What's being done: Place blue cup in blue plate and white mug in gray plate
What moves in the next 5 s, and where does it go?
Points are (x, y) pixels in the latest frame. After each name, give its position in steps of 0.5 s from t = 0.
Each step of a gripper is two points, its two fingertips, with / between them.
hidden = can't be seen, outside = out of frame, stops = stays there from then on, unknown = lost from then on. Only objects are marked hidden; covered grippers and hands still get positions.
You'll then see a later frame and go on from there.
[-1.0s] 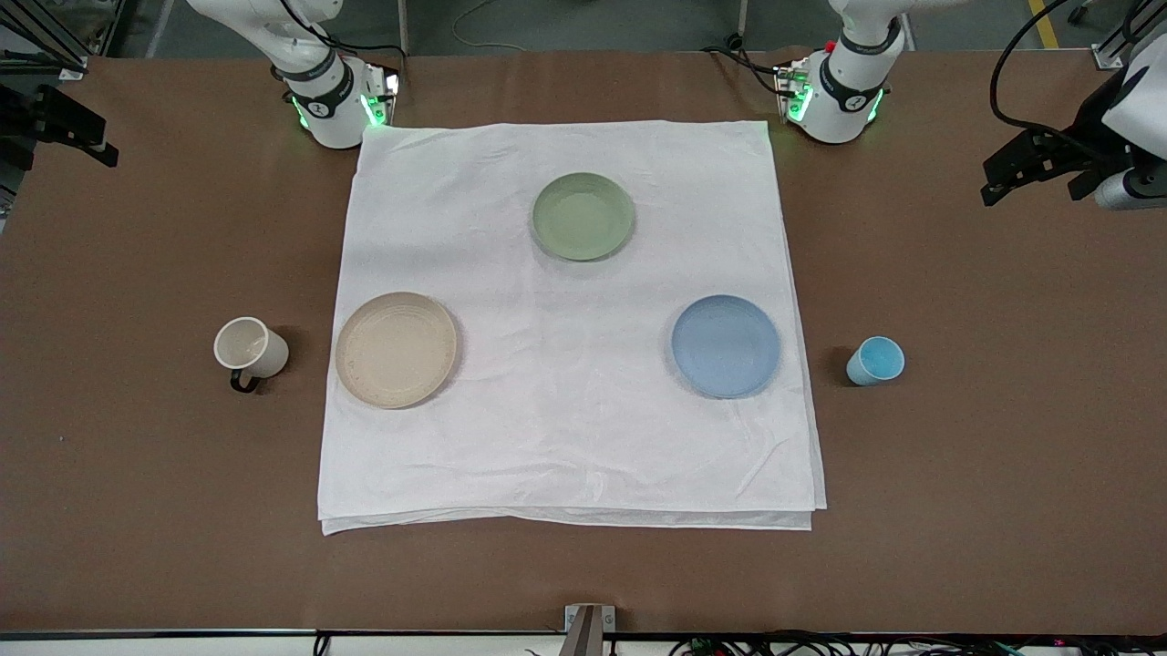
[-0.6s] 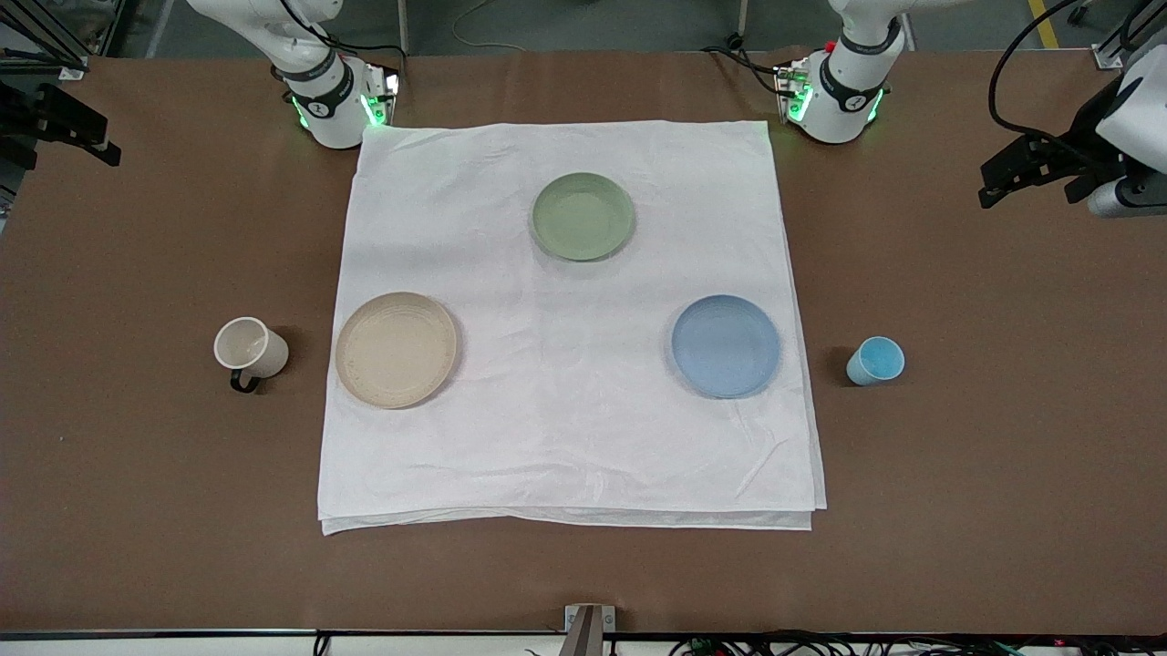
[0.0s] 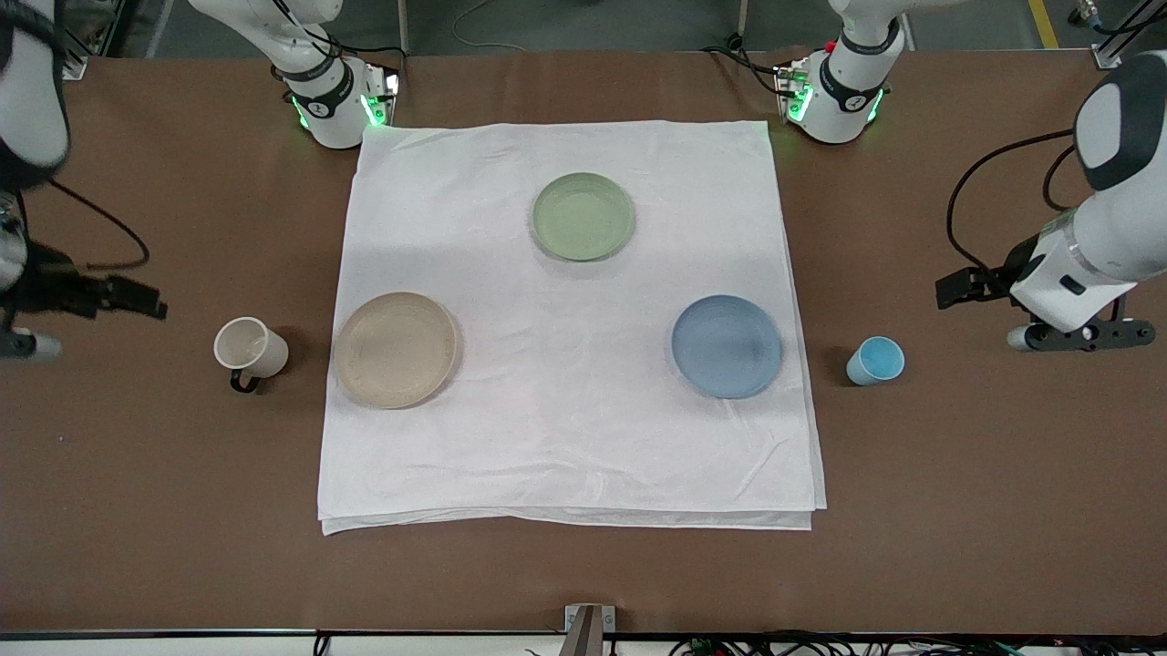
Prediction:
white mug with black handle: (252, 350) (252, 350) (252, 350) (268, 343) (340, 331) (389, 330) stops
blue cup: (875, 361) (875, 361) (875, 361) (861, 354) (799, 331) (753, 326) (745, 331) stops
robot's left gripper: (942, 303)/(1008, 300) (905, 346)/(959, 341) (882, 361)/(919, 358) (892, 364)/(895, 364) (807, 324)/(808, 323) (757, 323)/(759, 323) (763, 347)/(794, 336) (919, 341)/(985, 328) (1002, 263)/(1086, 259) (997, 211)/(1078, 210) (974, 200)/(1054, 201)
robot's right gripper: (98, 311)/(162, 312) (175, 403)/(226, 407) (225, 379)/(257, 382) (236, 371)/(245, 373) (347, 357)/(357, 360) (373, 355)/(384, 359) (340, 358)/(384, 371) (171, 331)/(229, 333) (48, 275)/(114, 274) (66, 269)/(132, 262) (88, 209)/(160, 207)

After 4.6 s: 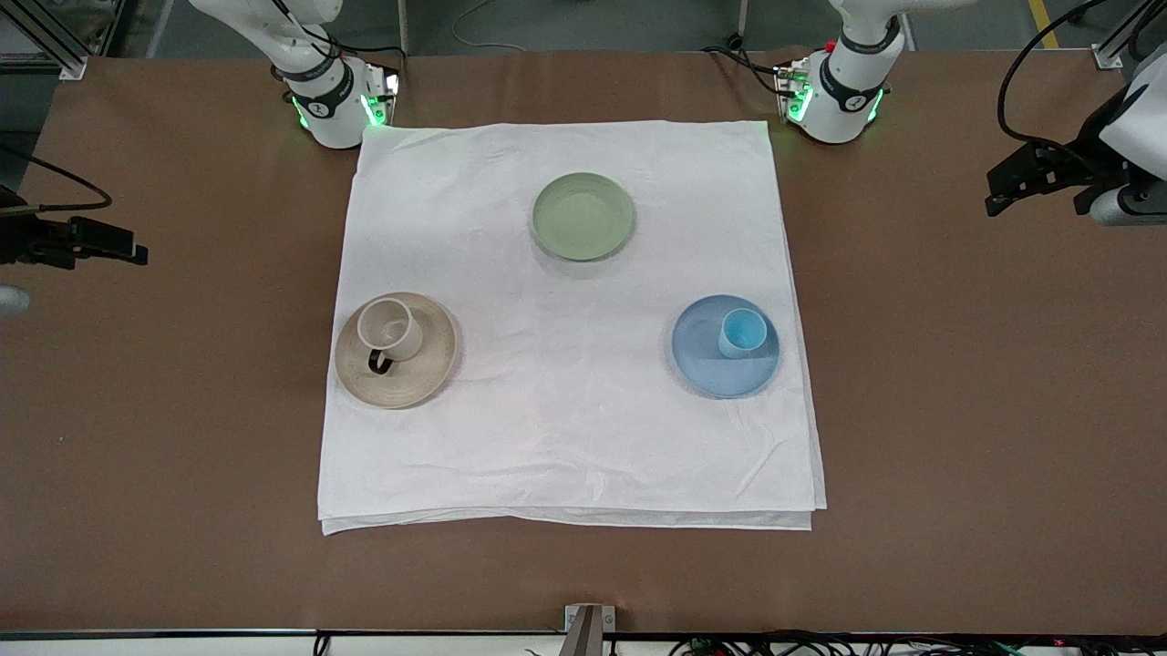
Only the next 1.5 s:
robot's right gripper: (78, 260)/(145, 256) (78, 189)/(151, 189) (55, 157)/(130, 157) (53, 168)/(128, 166)

